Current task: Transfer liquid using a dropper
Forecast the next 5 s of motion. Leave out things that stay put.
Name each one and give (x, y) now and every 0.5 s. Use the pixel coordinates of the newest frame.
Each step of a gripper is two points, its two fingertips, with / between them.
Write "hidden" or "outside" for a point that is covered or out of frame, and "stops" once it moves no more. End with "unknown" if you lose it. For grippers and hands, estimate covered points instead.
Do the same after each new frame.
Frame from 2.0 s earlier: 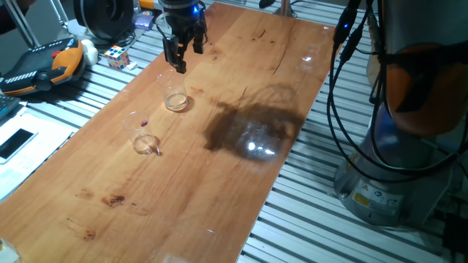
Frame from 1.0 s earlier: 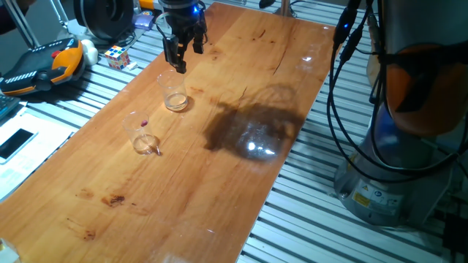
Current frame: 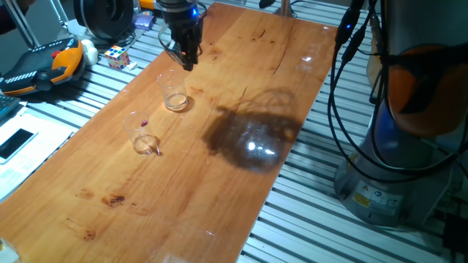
gripper: (188, 69)/(194, 62) (190, 66)/(190, 66) (188, 72)/(188, 72) (182, 82)/(182, 82) (177, 88)/(177, 88) (175, 95)/(175, 95) (166, 103)/(166, 103) stops

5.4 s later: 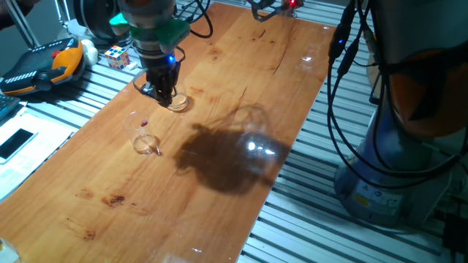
gripper: (166, 103)/(166, 103) (155, 109)/(159, 105) (146, 118)/(153, 112) (144, 124)/(151, 118) (143, 126)/(150, 120) stops

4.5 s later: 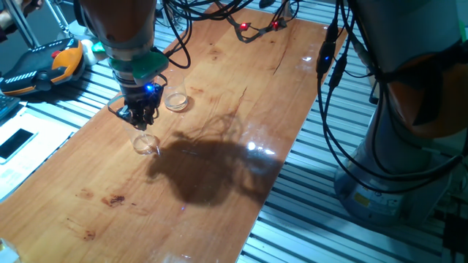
glass dropper with red bulb: (140, 131) (140, 131) (140, 131) (140, 131) (140, 131) (139, 127) (139, 120) (140, 113) (143, 106) (146, 101) (147, 102)
gripper: (143, 126)/(147, 123) (143, 126)/(147, 123) (144, 125)/(146, 123) (145, 124)/(146, 124) (145, 124)/(146, 123) (146, 122)/(146, 121) (143, 112)/(144, 112) (144, 105)/(144, 104) (147, 97)/(148, 97) (152, 92)/(153, 91) (152, 92)/(153, 91)

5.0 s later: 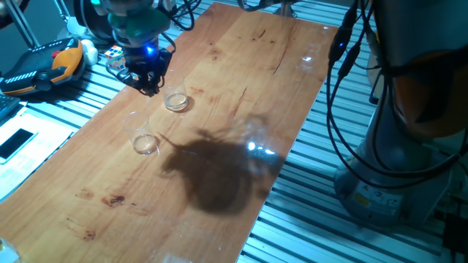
glass dropper with red bulb: (147, 102) (147, 102) (148, 102) (148, 98) (156, 76) (169, 64) (173, 68) (173, 72) (172, 75) (172, 78) (171, 80)
gripper: (152, 92)/(153, 91) (151, 92)/(152, 92) (151, 93)/(152, 92) (152, 91)/(152, 91) (159, 69)/(160, 68) (169, 56)/(170, 56) (174, 59)/(175, 59) (174, 63)/(174, 63) (172, 67)/(173, 67) (171, 70)/(172, 70) (172, 72)/(173, 72)

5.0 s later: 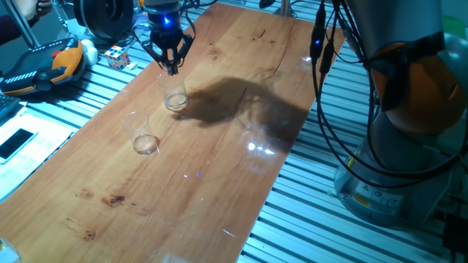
gripper: (172, 72)/(173, 72) (173, 76)/(173, 76) (173, 78)/(174, 78) (173, 79)/(174, 79) stops

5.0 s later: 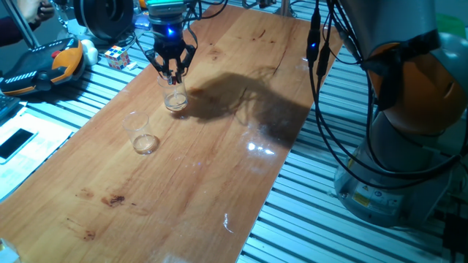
glass dropper with red bulb: (173, 88) (173, 88) (174, 89) (174, 89) (175, 90) (175, 90) (175, 91) (175, 91) (174, 86) (172, 81) (171, 76)
gripper: (172, 82)/(177, 81) (172, 82)/(177, 82) (172, 83)/(177, 82) (171, 83)/(178, 82) (172, 84)/(178, 83) (172, 84)/(179, 83) (172, 85)/(179, 84) (173, 85)/(178, 84) (174, 84)/(178, 84) (174, 80)/(177, 79) (171, 71)/(175, 70)

